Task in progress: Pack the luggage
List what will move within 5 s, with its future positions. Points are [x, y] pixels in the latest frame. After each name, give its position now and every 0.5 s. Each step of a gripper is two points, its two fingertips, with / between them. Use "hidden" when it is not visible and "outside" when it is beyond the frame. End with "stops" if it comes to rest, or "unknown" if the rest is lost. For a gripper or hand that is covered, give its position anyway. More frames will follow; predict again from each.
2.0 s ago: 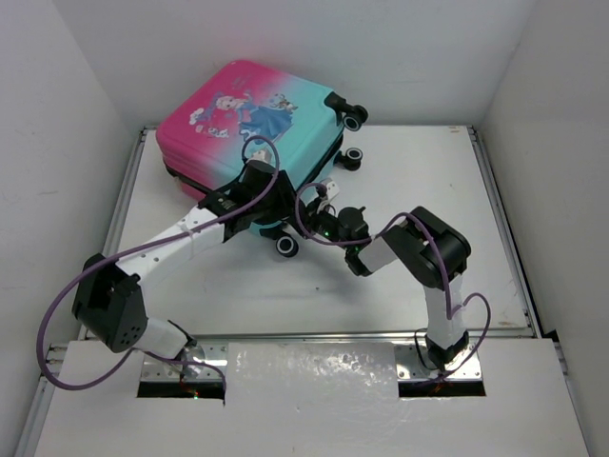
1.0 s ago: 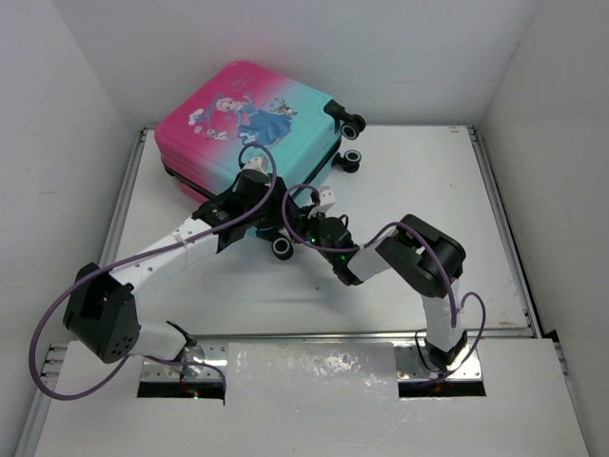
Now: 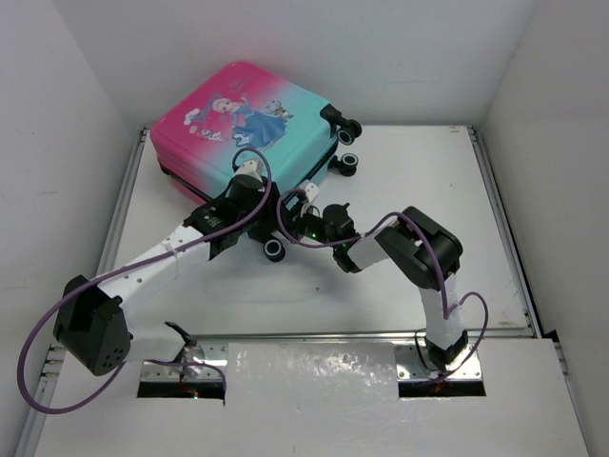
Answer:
robot's left gripper: [272, 218]/[289, 214] [269, 220]/[286, 217] [268, 217]/[285, 213] [263, 218]/[280, 215] [266, 220]/[283, 217] [264, 217]/[281, 213] [260, 213]/[277, 210] [260, 212]/[276, 208] [261, 219]/[277, 213] [260, 217]/[277, 211] [245, 208]/[277, 196]
robot's right gripper: [268, 224]/[269, 224] [266, 227]/[266, 227] [276, 216]/[277, 215] [297, 193]/[315, 186] [257, 239]/[273, 221] [256, 229]/[258, 228] [258, 223]/[259, 223] [264, 221]/[265, 221] [335, 183]/[336, 183] [271, 237]/[283, 229] [263, 226]/[269, 221]

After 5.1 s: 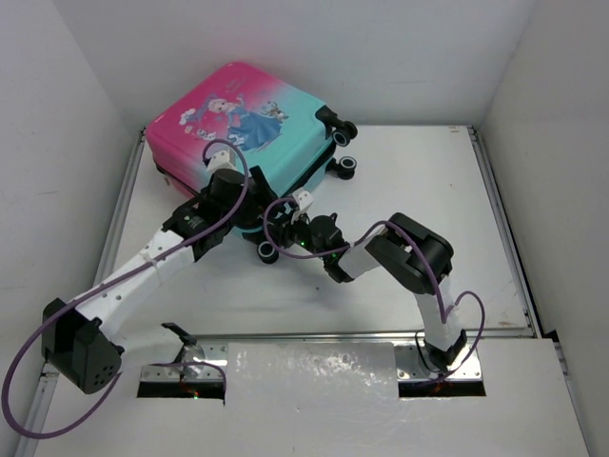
pink and teal suitcase: [244, 149] [244, 149] [244, 149] [244, 149] [247, 149] [250, 149] [248, 150] [244, 150] [239, 150] [231, 149] [226, 149]
robot's left gripper: [242, 207]/[274, 195] [214, 208]/[249, 198] [213, 216]/[248, 207] [242, 220]/[271, 200] [257, 217]/[284, 193] [262, 213]/[275, 201] [257, 210]/[267, 197] [245, 213]/[254, 200] [235, 212]/[245, 200] [219, 208]/[230, 195] [221, 210]/[233, 199]
robot's right gripper: [264, 226]/[268, 222] [264, 225]/[264, 224] [270, 221]/[271, 221] [273, 220]/[274, 220] [270, 222]/[271, 222] [272, 223]/[272, 223] [275, 219]/[275, 219] [301, 193]/[301, 193] [307, 177]/[310, 176] [291, 168]/[294, 167] [267, 206]/[283, 194]

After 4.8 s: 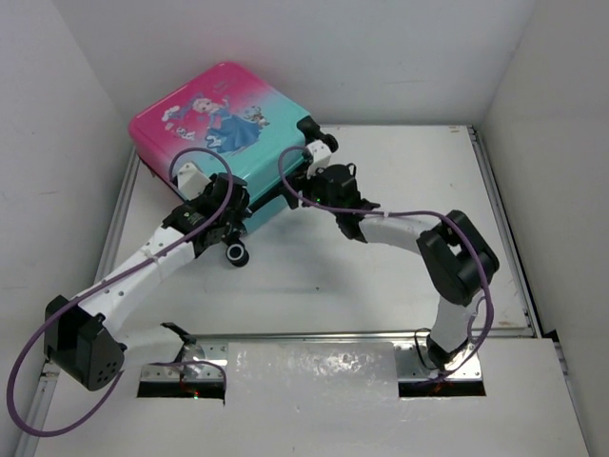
robot's right gripper: [281, 189]/[300, 180] [249, 243]/[258, 234] [232, 236]/[243, 226] [223, 230]/[226, 228] [229, 225]/[230, 225] [245, 218]/[246, 218] [299, 183]/[300, 183] [233, 239]/[255, 221] [232, 229]/[242, 223] [231, 226]/[235, 224] [237, 222]/[237, 222]

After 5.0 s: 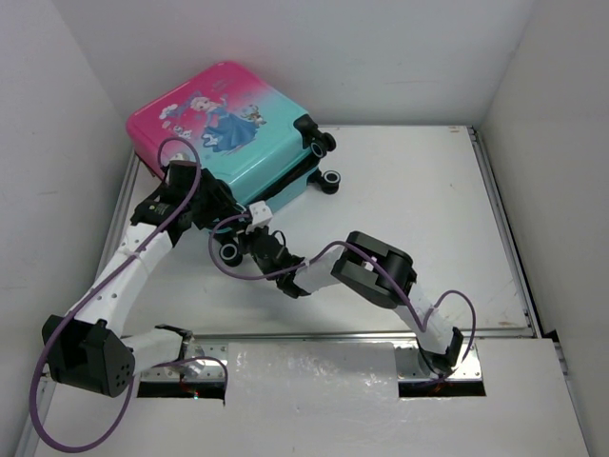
pink and teal suitcase: [224, 149] [224, 149] [226, 149] [230, 149] [230, 149] [230, 149] [242, 149] [286, 153] [298, 163] stops
robot's left gripper: [221, 213]/[235, 202] [221, 213]/[235, 202] [221, 213]/[235, 202] [230, 210]/[242, 199] [186, 181]/[218, 166] [144, 229]/[154, 203] [161, 214]/[179, 196] [201, 165]/[225, 155] [145, 160]/[172, 137] [197, 171]/[231, 164] [190, 182]/[229, 180]
robot's right gripper: [237, 222]/[237, 222] [248, 215]/[248, 215] [317, 168]/[318, 168] [330, 147]/[330, 147] [349, 174]/[370, 173] [339, 105]/[367, 106] [328, 153]/[356, 148] [329, 226]/[358, 208] [349, 225]/[382, 218] [342, 263]/[351, 259] [342, 227]/[348, 226]

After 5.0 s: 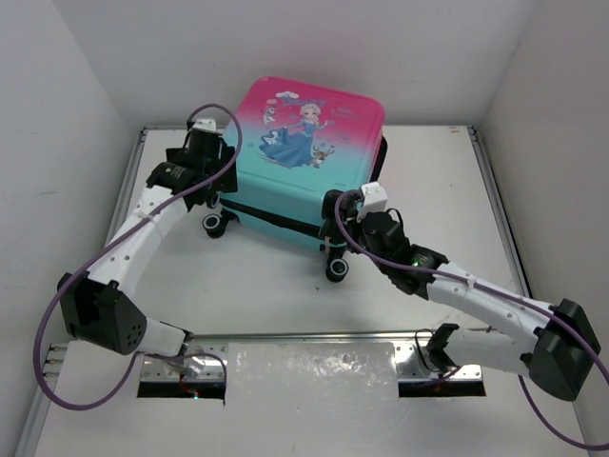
pink and teal suitcase: [299, 164] [300, 162] [309, 161] [318, 161] [319, 161] [320, 161] [325, 162] [331, 163] [332, 163] [326, 162] [325, 160]
robot's left gripper: [188, 184]/[226, 182] [211, 204]/[229, 204] [248, 215]/[260, 213] [258, 218]/[269, 215] [260, 220]/[271, 217] [260, 220]/[271, 217] [264, 221]/[274, 218] [277, 226]/[286, 222] [279, 224]/[288, 219] [267, 217]/[277, 212] [265, 215]/[275, 211]
robot's right gripper: [343, 227]/[350, 225] [346, 215]/[357, 212] [342, 231]/[370, 223] [343, 241]/[359, 240] [352, 227]/[363, 229] [360, 231]/[364, 232] [365, 231]/[368, 231] [384, 232]/[387, 232] [396, 223]/[400, 222] [451, 237]/[451, 238] [398, 221]/[415, 220]

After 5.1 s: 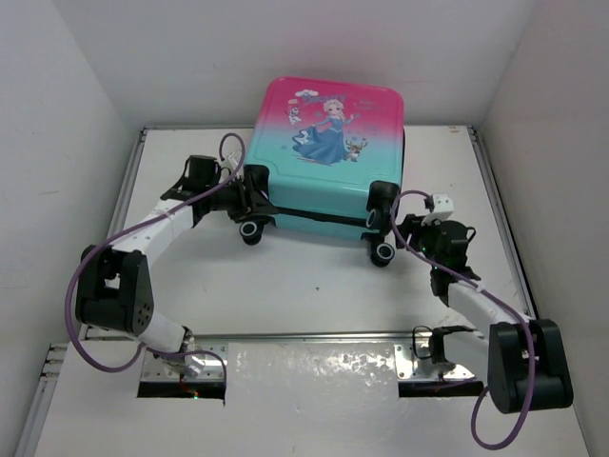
pink and teal suitcase: [324, 160] [324, 160] [324, 159] [324, 158] [324, 158] [323, 157] [314, 147] [299, 147] [285, 149] [285, 149] [287, 153]
robot's left gripper: [265, 215]/[274, 211] [264, 215]/[273, 210] [264, 214]/[273, 210] [263, 213]/[273, 209] [263, 213]/[273, 209] [260, 211]/[271, 207] [244, 192]/[257, 187] [205, 172]/[228, 170] [231, 154]/[268, 155] [264, 217]/[293, 228] [289, 228]/[305, 236]
robot's right gripper: [394, 226]/[412, 225] [376, 235]/[389, 230] [380, 230]/[383, 229] [396, 220]/[396, 220] [401, 182]/[402, 182] [409, 129]/[410, 129] [392, 117]/[408, 115] [358, 169]/[371, 170] [322, 219]/[346, 211] [342, 233]/[367, 225] [356, 238]/[384, 231]

